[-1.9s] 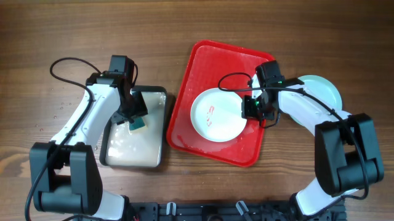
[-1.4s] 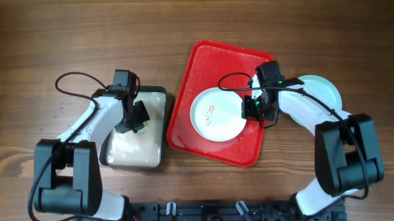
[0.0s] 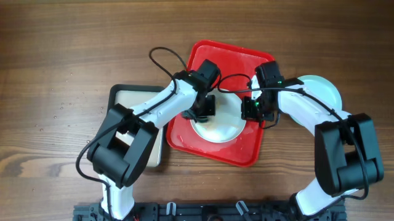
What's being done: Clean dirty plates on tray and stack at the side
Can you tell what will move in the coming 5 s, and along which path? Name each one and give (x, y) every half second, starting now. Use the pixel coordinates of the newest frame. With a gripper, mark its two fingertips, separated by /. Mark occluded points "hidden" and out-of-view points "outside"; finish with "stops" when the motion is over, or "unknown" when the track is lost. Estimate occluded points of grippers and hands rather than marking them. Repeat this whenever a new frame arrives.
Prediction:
white plate: (218, 115) (218, 114) (218, 114) (218, 115) (218, 115) (218, 115) (217, 114) (219, 115) (228, 108) (226, 98) (228, 92)
green and yellow sponge: (204, 117) (205, 119) (206, 120) (218, 113) (226, 120) (201, 120) hidden (144, 126) (143, 123) stops
robot's left gripper: (203, 117)/(203, 117) (222, 113)/(222, 113) (205, 124)/(205, 124) (219, 112)/(219, 112) (230, 124)/(230, 124) (193, 121)/(193, 121) (168, 99)/(168, 99) (139, 122)/(141, 121) (127, 106)/(157, 96) stops
robot's right gripper: (244, 117)/(244, 117) (244, 117)/(244, 117) (244, 117)/(244, 117) (244, 118)/(244, 118) (245, 118)/(245, 118) (243, 119)/(243, 119) (243, 119)/(243, 119) (244, 116)/(244, 116) (260, 102)/(260, 102) (252, 93)/(252, 93) (249, 88)/(249, 88)

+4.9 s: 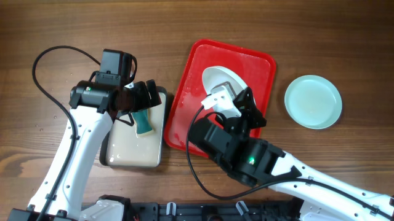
white plate: (228, 92) (230, 91) (230, 91) (237, 89) (284, 92) (315, 97) (314, 100) stops
robot's left gripper: (127, 105)/(156, 95) (127, 105)/(156, 95) (127, 105)/(156, 95) (127, 105)/(156, 95) (127, 105)/(156, 95) (127, 105)/(156, 95) (127, 105)/(156, 95) (127, 105)/(156, 95) (127, 105)/(156, 95) (126, 104)/(156, 94) (83, 104)/(117, 93)
robot's right gripper: (248, 88)/(249, 88) (249, 87)/(249, 87) (249, 87)/(249, 87) (256, 81)/(257, 81) (327, 92)/(327, 93) (314, 97)/(324, 108) (281, 116)/(301, 125) (290, 114)/(321, 115) (280, 113)/(313, 111) stops

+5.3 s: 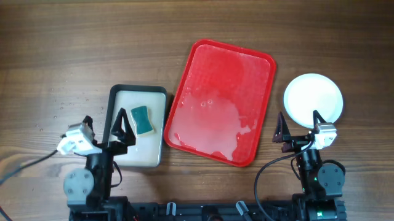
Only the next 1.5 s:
robot's left gripper: (91, 115)/(122, 108) (105, 120)/(134, 115) stops

